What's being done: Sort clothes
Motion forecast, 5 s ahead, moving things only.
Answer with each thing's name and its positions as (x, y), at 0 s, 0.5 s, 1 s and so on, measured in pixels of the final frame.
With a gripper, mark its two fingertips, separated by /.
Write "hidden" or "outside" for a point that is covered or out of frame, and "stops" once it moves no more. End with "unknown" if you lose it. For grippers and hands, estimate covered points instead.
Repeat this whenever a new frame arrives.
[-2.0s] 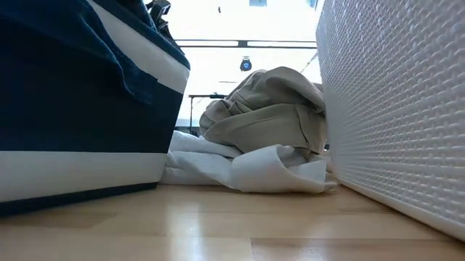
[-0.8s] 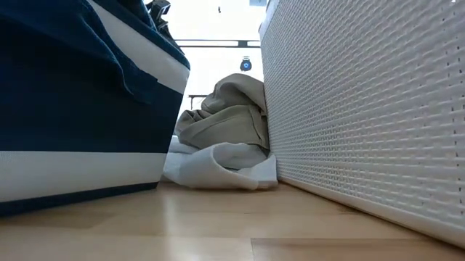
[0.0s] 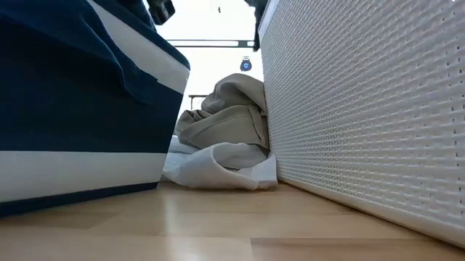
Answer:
beige trousers: (234, 116) (234, 116) (234, 116) (233, 113) (234, 49) (249, 17) (248, 10) (235, 5) (240, 28) (240, 69) (234, 81)
left gripper: (155, 31)/(147, 35) outside outside outside (162, 2)/(159, 4) (172, 7)/(169, 9) outside outside outside outside outside
right gripper: (255, 51)/(270, 51) (257, 85)/(273, 85) (255, 101)/(266, 101) (244, 75)/(251, 75) outside outside outside outside outside outside (236, 15)/(251, 22)

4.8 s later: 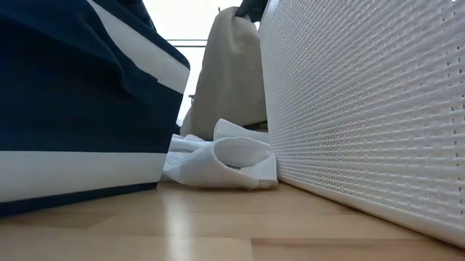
dark jeans: hidden hidden hidden hidden hidden (266, 8) hidden hidden (151, 13) (162, 26) (162, 33)

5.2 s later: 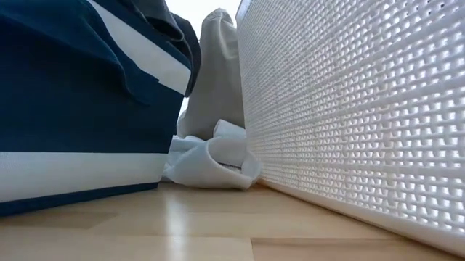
beige trousers: (226, 83) (226, 83) (226, 83) (226, 83) (224, 86) (225, 90) (228, 99) (227, 108) (224, 111) (218, 62) (225, 28)
left gripper: outside outside (199, 0)/(195, 1) (211, 1)/(208, 3) outside outside (221, 71)/(208, 80) (229, 90)/(215, 98) (219, 91)/(209, 94) outside outside

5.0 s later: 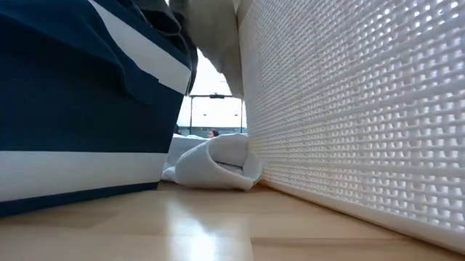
beige trousers: (225, 28) (229, 44) stops

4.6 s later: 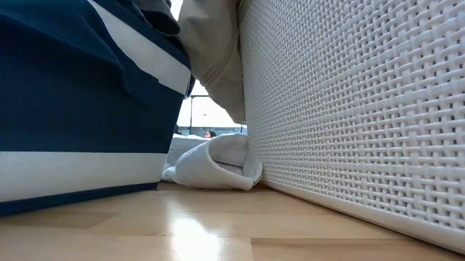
beige trousers: (227, 42) (227, 42) (227, 42) (227, 42) (227, 42) (231, 39) (231, 33) (226, 23) (222, 13) (222, 5) (228, 4)
left gripper: outside outside (207, 47)/(196, 51) (214, 60)/(203, 65) (222, 73)/(211, 78) outside outside outside outside outside outside

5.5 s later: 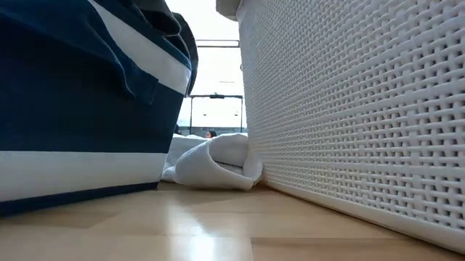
white shirt: (211, 161) (211, 161) (211, 161) (212, 161) (213, 161) (214, 161) (214, 161) (214, 160) (215, 154) (220, 108) (222, 16)
left gripper: outside outside (220, 13)/(217, 20) outside outside outside (233, 123)/(225, 129) (232, 138)/(222, 141) (227, 145)/(218, 147) (228, 80)/(223, 84) outside

